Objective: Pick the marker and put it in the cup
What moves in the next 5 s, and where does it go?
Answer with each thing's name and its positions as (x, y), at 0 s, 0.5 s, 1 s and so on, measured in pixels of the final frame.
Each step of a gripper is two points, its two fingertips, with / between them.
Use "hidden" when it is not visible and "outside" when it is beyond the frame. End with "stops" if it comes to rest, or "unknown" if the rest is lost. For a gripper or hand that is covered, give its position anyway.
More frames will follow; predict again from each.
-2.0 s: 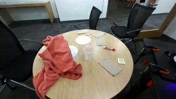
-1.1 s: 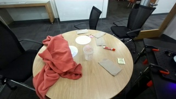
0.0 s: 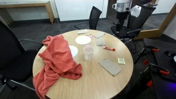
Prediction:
red and white marker: (109, 48) (109, 48) (109, 48) (109, 48) (109, 48) (109, 48) (109, 48) (109, 48) (108, 48) (106, 43) (103, 37)
gripper: (120, 29)/(118, 34) (116, 35)/(114, 41) (115, 37)/(113, 43) (113, 41)/(111, 47) (110, 44)/(108, 49) (109, 44)/(106, 49) (108, 44)/(106, 49) (107, 46)/(106, 48) (106, 46)/(106, 47) (103, 41)/(103, 42) (100, 36)/(99, 37)

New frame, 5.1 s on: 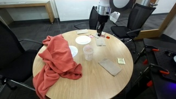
red and white marker: (103, 36) (104, 34) (101, 37) (97, 37) (92, 37) (87, 39) (87, 39) (83, 37) (83, 34) (85, 36) (87, 38)
gripper: (100, 35)/(99, 36) (100, 33)/(99, 34) (98, 36)/(97, 37) (94, 35)/(93, 36) (88, 36)/(88, 37) (83, 37)/(84, 38) (83, 38)/(85, 39) (80, 36)/(82, 37) (80, 33)/(82, 34) (83, 34)/(85, 35) (85, 37)/(87, 38)

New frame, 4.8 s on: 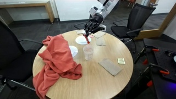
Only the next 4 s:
red and white marker: (86, 38) (87, 39) (86, 40) (86, 41) (86, 44) (86, 46) (87, 51) (88, 55) (89, 54)
gripper: (84, 36)/(86, 37) (85, 38)/(88, 39) (85, 38)/(87, 39) (84, 39)/(86, 40) (84, 42)/(86, 43) (85, 45)/(87, 46) (84, 46)/(88, 47) (82, 42)/(90, 46) (79, 35)/(89, 39)

